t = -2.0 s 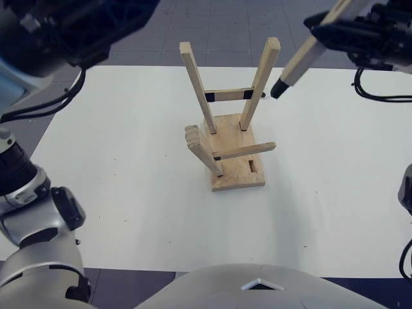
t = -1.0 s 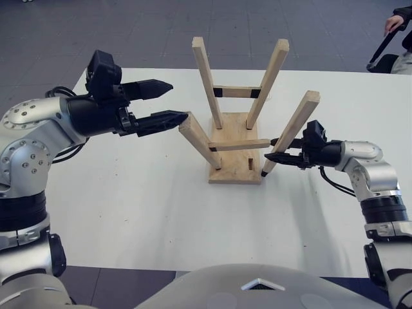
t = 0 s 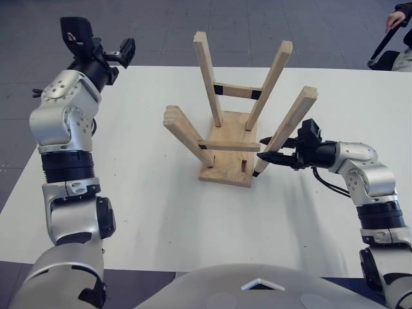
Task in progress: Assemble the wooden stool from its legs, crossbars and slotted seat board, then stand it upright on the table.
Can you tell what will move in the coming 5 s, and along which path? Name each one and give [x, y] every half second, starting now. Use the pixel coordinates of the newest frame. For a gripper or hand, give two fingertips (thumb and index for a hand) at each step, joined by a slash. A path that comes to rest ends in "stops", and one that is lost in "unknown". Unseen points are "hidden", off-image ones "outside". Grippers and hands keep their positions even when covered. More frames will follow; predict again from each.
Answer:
wooden stool assembly: [229, 118] [228, 118] [227, 119] [226, 119] [225, 120] [224, 121] [223, 120] [223, 116] [223, 113] [223, 113] [217, 109]
wooden leg with black tip: [287, 129] [292, 134] [289, 141] [283, 139] [276, 141] [269, 141] [266, 140] [263, 135] [261, 130] [259, 129] [254, 123]
left gripper: [98, 41]/[132, 39] [119, 55]/[152, 54] [132, 64]/[165, 64] [132, 62]/[165, 62] [131, 62]/[164, 62] [127, 57]/[161, 56] [136, 49]/[172, 49] [170, 50]/[208, 50] [209, 76]/[241, 79] [222, 131]/[244, 142] [219, 117]/[244, 125]
right gripper: [259, 141]/[256, 154] [259, 139]/[255, 155] [254, 143]/[250, 160] [250, 143]/[247, 161] [247, 144]/[243, 164] [245, 145]/[240, 165] [244, 144]/[238, 163] [243, 140]/[237, 157] [243, 136]/[235, 152] [242, 136]/[235, 152] [239, 133]/[234, 149]

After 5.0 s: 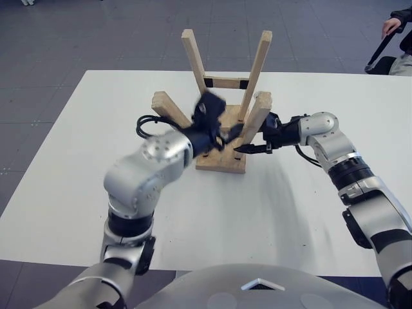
wooden stool assembly: [217, 109] [232, 113] [242, 122] [245, 131] [246, 130] [246, 131] [247, 129] [249, 127] [249, 127] [254, 122] [247, 129]
wooden leg with black tip: [254, 123] [271, 133] [285, 140] [291, 156] [292, 156] [291, 155] [290, 156] [292, 154] [291, 152] [293, 152] [288, 154]
left gripper: [219, 117]/[244, 125] outside outside [127, 67]/[153, 66] [179, 123]/[193, 132] [174, 129]/[190, 134] [173, 130]/[189, 133] [167, 131]/[185, 133] [135, 142]/[155, 137] [192, 122]/[210, 127] [189, 137]/[206, 144]
right gripper: [239, 133]/[234, 149] [249, 138]/[243, 156] [257, 145]/[255, 167] [275, 138]/[272, 165] [338, 66]/[312, 87] outside [286, 91]/[265, 137] [354, 33]/[341, 43] [364, 144]/[325, 143] [320, 144]/[285, 159] [317, 151]/[281, 162]
person's hand: [388, 34]/[382, 39] [391, 33]/[385, 38] [392, 32]/[387, 37] [391, 28]/[385, 33] [392, 27]/[387, 31] [391, 30]/[385, 34] [388, 33]/[382, 37] [396, 25]/[390, 29] [388, 33]/[382, 37] stops

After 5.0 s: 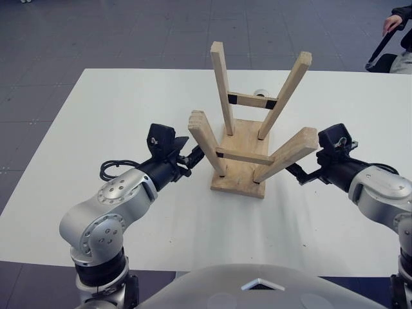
wooden stool assembly: [247, 129] [241, 126] [225, 121] [220, 119] [221, 118] [221, 116] [221, 107] [221, 105] [221, 104] stops
wooden leg with black tip: [288, 154] [279, 155] [233, 150] [218, 148] [220, 149] [219, 144] [218, 132] [213, 130] [214, 128] [216, 127] [217, 124]
left gripper: [189, 137]/[206, 144] [167, 135]/[185, 141] [142, 127]/[162, 130] [184, 151]/[197, 157] [206, 165]/[216, 174] [209, 161]/[218, 168] [211, 154]/[216, 160] [208, 153]/[216, 159] [207, 142]/[220, 149] [209, 147]/[216, 153] [207, 143]/[215, 150]
right gripper: [317, 151]/[281, 162] [279, 162]/[263, 180] [250, 161]/[239, 182] [285, 113]/[270, 137] [289, 96]/[274, 121] [287, 97]/[273, 122] [291, 105]/[279, 130] [294, 110]/[283, 133] stops
person's hand: [389, 32]/[383, 36] [387, 32]/[381, 37] [390, 31]/[384, 36] [391, 29]/[386, 33] [390, 27]/[385, 32] [390, 20]/[382, 25] [390, 19]/[382, 24] [390, 23]/[383, 28] [391, 23]/[384, 28] outside outside

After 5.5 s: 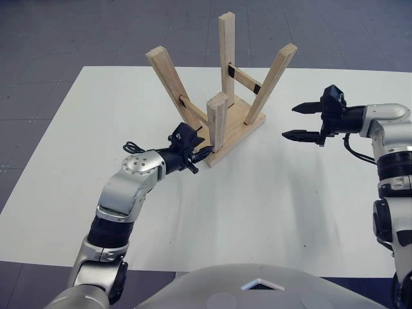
wooden stool assembly: [221, 98] [220, 96] [225, 103] [236, 120] [238, 124] [241, 128] [245, 132] [244, 133] [239, 135] [235, 139] [234, 140]
wooden leg with black tip: [217, 121] [214, 117] [207, 124] [196, 144] [196, 146] [195, 145] [196, 133] [196, 116] [194, 113] [190, 117] [189, 118]
left gripper: [205, 139]/[214, 147] [207, 132]/[220, 139] [207, 136]/[221, 143] [205, 151]/[214, 162] [205, 153]/[214, 164] [205, 154]/[214, 166] [207, 150]/[215, 160] [206, 140]/[214, 145] [201, 134]/[207, 136] [186, 131]/[191, 135] [183, 147]/[187, 160]
right gripper: [292, 109]/[282, 135] [291, 109]/[281, 134] [289, 125]/[283, 151] [284, 158]/[287, 187] [276, 155]/[274, 177] [271, 154]/[263, 168] [271, 152]/[263, 163] [267, 142]/[261, 144] [271, 147]/[266, 149] [276, 148]/[272, 146] [284, 153]/[282, 162]

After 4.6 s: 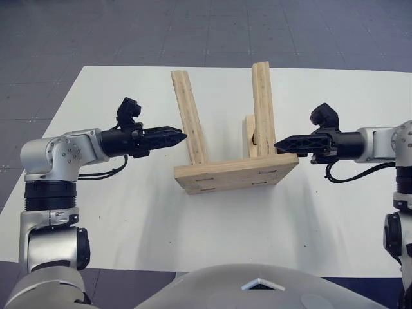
wooden stool assembly: [234, 140] [234, 140] [234, 140] [234, 139] [234, 135] [237, 131] [242, 131] [246, 129] [250, 144] [251, 140] [229, 144]
wooden leg with black tip: [189, 118] [189, 118] [189, 118] [190, 117] [195, 108] [197, 96] [199, 94] hidden hidden hidden hidden
left gripper: [183, 131]/[187, 136] [183, 151]/[186, 166] [183, 172]/[186, 196] [192, 168]/[197, 190] [193, 169]/[198, 180] [191, 158]/[197, 168] [180, 134]/[188, 137] [173, 108]/[182, 99] [179, 124]/[189, 111] [182, 128]/[191, 114] [162, 128]/[169, 113]
right gripper: [277, 148]/[274, 145] [285, 154]/[285, 167] [293, 160]/[296, 188] [280, 159]/[279, 190] [276, 163]/[271, 179] [280, 155]/[277, 164] [302, 142]/[300, 143] [315, 127]/[315, 114] [315, 136]/[309, 107] [309, 135]/[305, 98] [299, 134]/[317, 97]

